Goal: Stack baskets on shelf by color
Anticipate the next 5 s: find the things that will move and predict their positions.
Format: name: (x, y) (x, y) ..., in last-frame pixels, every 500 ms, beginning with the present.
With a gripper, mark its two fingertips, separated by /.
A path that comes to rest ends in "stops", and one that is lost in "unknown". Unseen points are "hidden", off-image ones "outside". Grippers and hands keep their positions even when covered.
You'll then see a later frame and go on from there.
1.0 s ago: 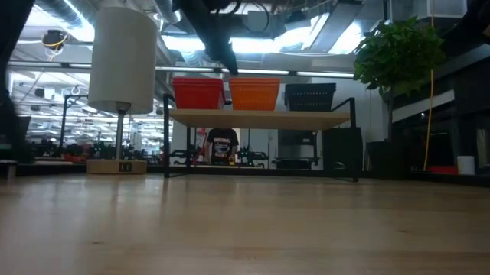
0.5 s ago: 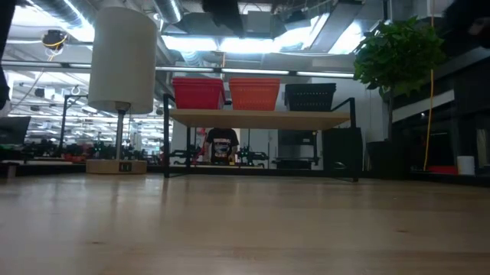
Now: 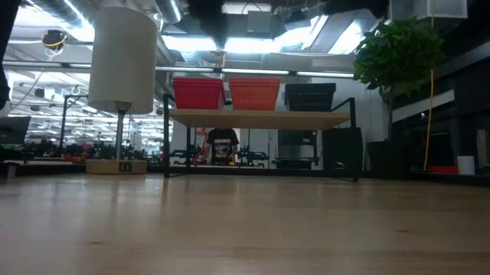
robot's left gripper: (229, 49)/(227, 45) (158, 28)/(155, 23) (150, 40)/(147, 36) (151, 42)/(149, 39) (136, 58)/(132, 55) (126, 75)/(122, 72) (120, 75)/(115, 72) (124, 79)/(120, 76) stops
robot's right gripper: (324, 3)/(326, 15) (317, 51)/(320, 53) (324, 96)/(325, 96) (328, 91)/(330, 91) (326, 41)/(328, 45) outside outside (388, 6)/(371, 20) (413, 63)/(393, 70) (429, 67)/(407, 72) (449, 14)/(425, 23)

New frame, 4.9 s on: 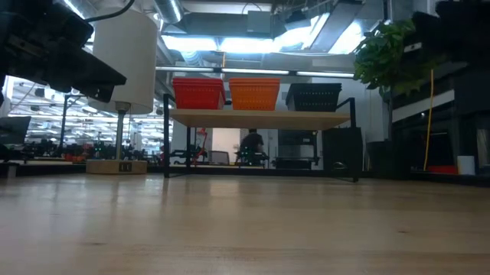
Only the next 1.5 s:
robot's right gripper: (438, 10)/(416, 19) outside outside outside

